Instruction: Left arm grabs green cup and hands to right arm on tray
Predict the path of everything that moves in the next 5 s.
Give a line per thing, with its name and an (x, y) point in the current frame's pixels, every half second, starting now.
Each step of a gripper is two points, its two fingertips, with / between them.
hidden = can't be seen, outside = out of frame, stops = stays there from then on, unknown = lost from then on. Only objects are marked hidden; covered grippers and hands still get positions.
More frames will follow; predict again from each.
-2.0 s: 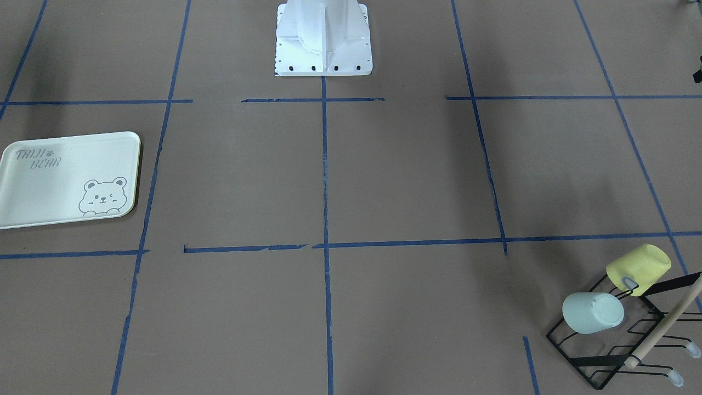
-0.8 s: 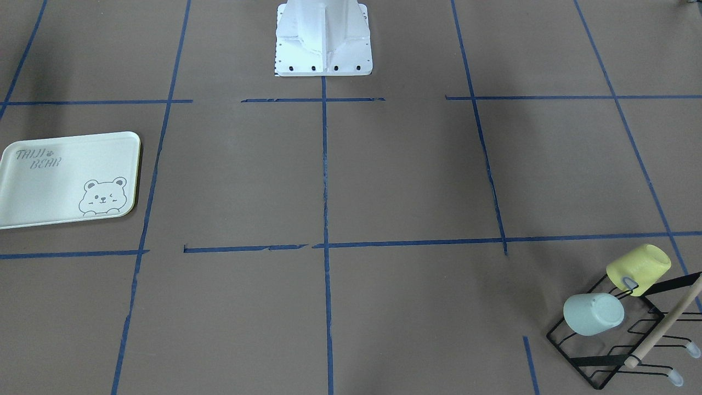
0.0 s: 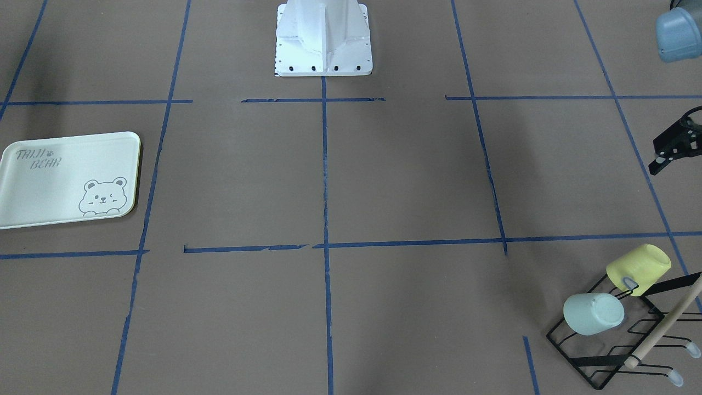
pale green cup: (593, 313) (593, 313) (593, 313) (593, 313) (593, 313) (593, 313) (600, 301) (609, 284) (618, 266) (585, 248) (525, 217)
robot's left gripper: outside/(652, 172) (679, 245)/(622, 229) (660, 301)/(605, 286) (627, 312)/(576, 297) (622, 316)/(573, 302) (621, 319)/(573, 306) (612, 318)/(577, 309) (624, 316)/(587, 306) (649, 280)/(608, 270) (607, 241)/(569, 237) (548, 221)/(517, 218)

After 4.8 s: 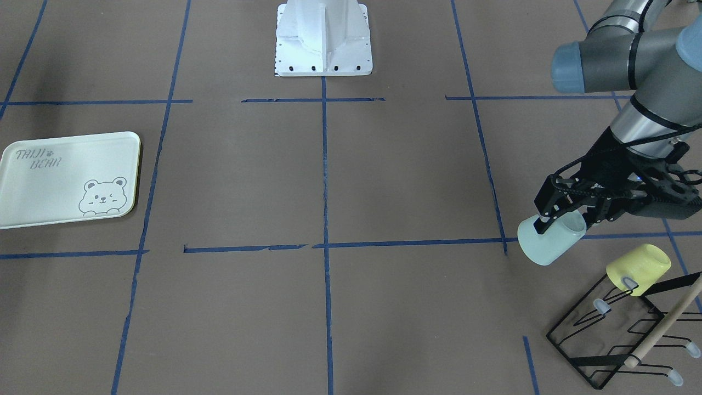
pale green cup: (552, 237) (494, 194) (442, 147) (390, 100) (352, 61) (341, 36) (334, 26) (330, 23) stops
robot's left gripper: (573, 233)/(540, 230) (511, 193)/(483, 189) (446, 135)/(421, 128) (392, 92)/(372, 80) (363, 71)/(350, 53) (350, 47)/(341, 26) (340, 31)/(332, 10) stops
robot's right gripper: outside (57, 139)/(21, 150) (165, 112)/(143, 130) (222, 53)/(212, 84) (265, 0)/(264, 39) outside/(282, 24) outside/(295, 27) outside/(302, 29) outside/(307, 28) outside/(318, 32) outside/(324, 26)

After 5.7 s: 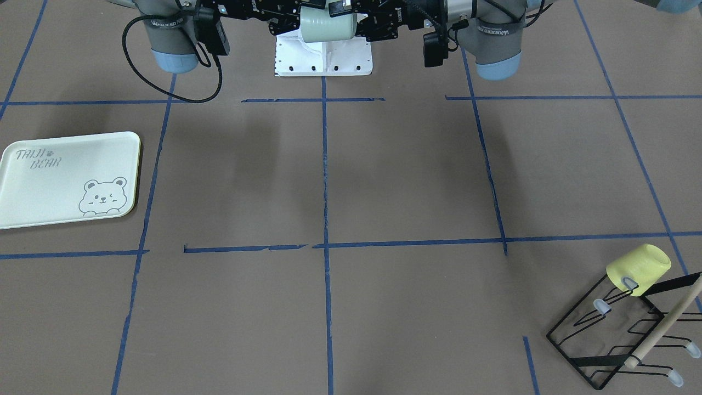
pale green cup: (328, 21) (328, 22) (327, 23) (326, 24) (326, 23) (326, 22) (317, 50) (280, 84) (220, 122) (150, 135) (78, 143)
robot's left gripper: (338, 32)/(329, 13) (338, 33)/(329, 13) (337, 33)/(329, 13) (338, 33)/(329, 13) (344, 39)/(333, 10) (353, 77)/(343, 53) (394, 148)/(377, 139) (444, 176)/(413, 177) (509, 142)/(465, 143) (612, 124)/(565, 121) outside/(677, 96)
robot's right gripper: (326, 5)/(326, 15) (324, 6)/(325, 16) (325, 8)/(325, 18) (325, 10)/(325, 14) (325, 9)/(325, 11) (323, 10)/(324, 12) (318, 37)/(318, 39) (286, 94)/(285, 95) (242, 120)/(240, 120) (154, 142)/(152, 142) (51, 152)/(49, 152)

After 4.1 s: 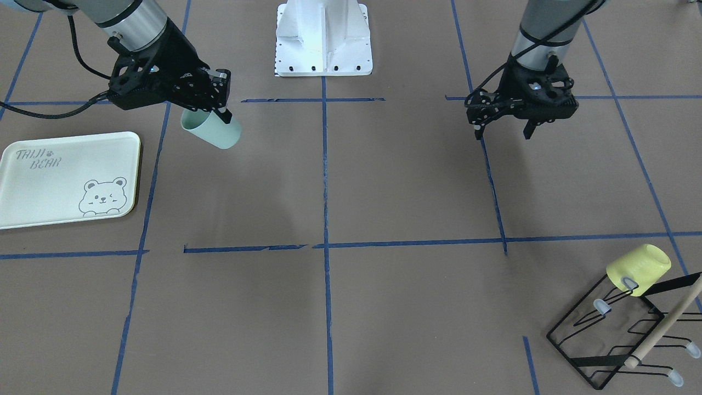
pale green cup: (212, 127) (140, 136) (69, 144) (13, 154) (22, 164) (32, 175) (38, 179) stops
robot's left gripper: (521, 138)/(476, 139) (629, 122)/(582, 117) outside/(687, 93) outside stops
robot's right gripper: (233, 121)/(231, 121) (138, 146)/(136, 146) (44, 151)/(42, 151) (19, 144)/(17, 144) (17, 167)/(15, 167) (52, 177)/(50, 177) (68, 177)/(58, 179) (74, 165)/(33, 172) (3, 147)/outside outside outside

